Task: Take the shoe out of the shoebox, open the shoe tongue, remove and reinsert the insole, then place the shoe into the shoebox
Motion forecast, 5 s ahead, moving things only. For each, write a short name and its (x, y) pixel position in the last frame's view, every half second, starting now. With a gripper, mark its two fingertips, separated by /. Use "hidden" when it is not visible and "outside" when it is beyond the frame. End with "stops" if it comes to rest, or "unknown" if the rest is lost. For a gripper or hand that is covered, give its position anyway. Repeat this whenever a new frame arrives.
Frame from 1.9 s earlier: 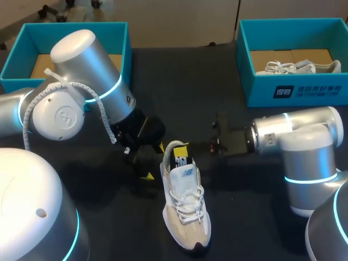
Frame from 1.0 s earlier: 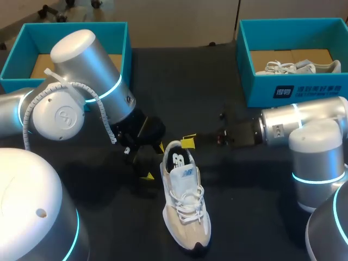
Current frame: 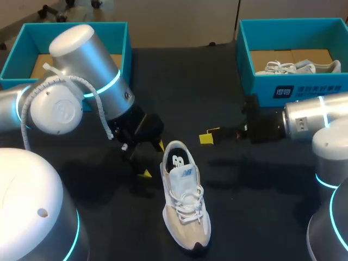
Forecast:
robot's left gripper: (160, 153)/(149, 176) (140, 141)/(121, 161) (124, 129)/(102, 148) (105, 126)/(80, 143) (93, 119)/(66, 134) (93, 116)/(65, 130) (91, 110)/(62, 122) (87, 108)/(57, 120) (72, 96)/(43, 109) (68, 96)/(38, 108) (65, 98)/(35, 110)
robot's right gripper: (200, 140)/(208, 135) (210, 140)/(219, 135) (215, 140)/(229, 136) (218, 130)/(234, 132) (216, 127)/(237, 130) (213, 126)/(237, 127) (199, 128)/(226, 126) (193, 131)/(223, 126) (180, 138)/(211, 132) (173, 141)/(199, 135) (170, 146)/(180, 143)

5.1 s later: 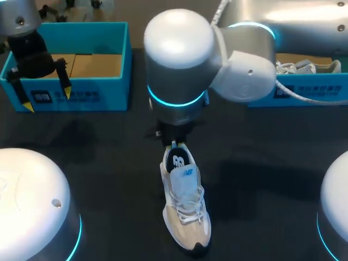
robot's right gripper: (170, 146)/(177, 145) (171, 151)/(171, 151) (171, 151)/(171, 151) (173, 152)/(173, 152) (175, 156)/(175, 156) (173, 156)/(173, 156) (174, 160)/(174, 160) (177, 160)/(177, 160) (180, 157)/(180, 157) (183, 158)/(183, 158) (186, 158)/(186, 158)

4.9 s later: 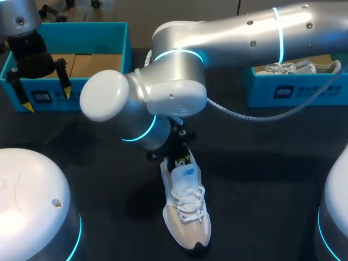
robot's right gripper: (186, 158)/(186, 158) (187, 160)/(187, 160) (185, 162)/(185, 162) (186, 156)/(186, 156) (191, 159)/(191, 159) (186, 165)/(186, 165) (186, 161)/(186, 161) (190, 165)/(190, 165) (184, 169)/(184, 169) (183, 159)/(183, 159) (182, 162)/(182, 162)

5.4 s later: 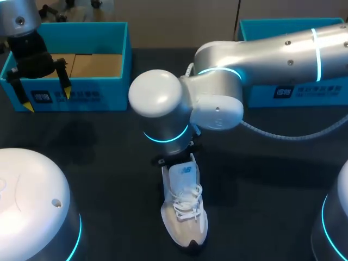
robot's right gripper: (181, 169)/(181, 169) (180, 161)/(180, 161) (184, 164)/(184, 164) (174, 172)/(184, 169) (164, 177)/(193, 169) (163, 181)/(193, 173) (161, 185)/(192, 178) (165, 193)/(196, 186) (178, 187)/(192, 184) (180, 180)/(191, 176) (182, 179)/(191, 176)

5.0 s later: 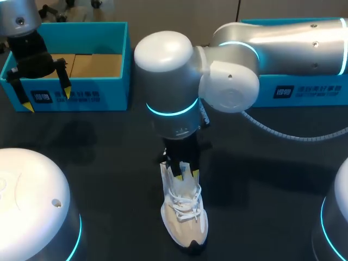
robot's right gripper: (182, 179)/(191, 176) (184, 176)/(189, 175) (183, 175)/(189, 173) (183, 171)/(191, 167) (179, 162)/(191, 146) (178, 167)/(182, 139) (180, 159)/(174, 131) (177, 153)/(170, 128) (179, 155)/(173, 131) (180, 158)/(175, 134) (179, 158)/(175, 135)

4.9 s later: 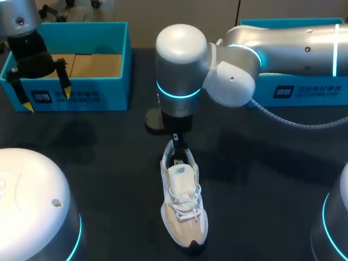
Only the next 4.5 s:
white and beige sneaker: (184, 195) (188, 189) (194, 181) (200, 171) (215, 142) (220, 135) (236, 106) (258, 69) (276, 43) (281, 34)
robot's left gripper: (65, 98)/(35, 110) (65, 98)/(35, 110) (65, 98)/(35, 110) (65, 98)/(35, 110) (65, 98)/(35, 110) (65, 98)/(35, 110) (65, 98)/(35, 110) (65, 98)/(35, 110) (49, 87)/(24, 103) (23, 80)/(9, 98)
robot's right gripper: (179, 158)/(175, 134) (178, 156)/(176, 139) (178, 150)/(177, 147) (187, 130)/(186, 126) (198, 95)/(198, 91) (203, 93)/(202, 89) (214, 70)/(213, 66) (239, 34)/(238, 30) (259, 13)/(258, 10) (269, 6)/(269, 3)

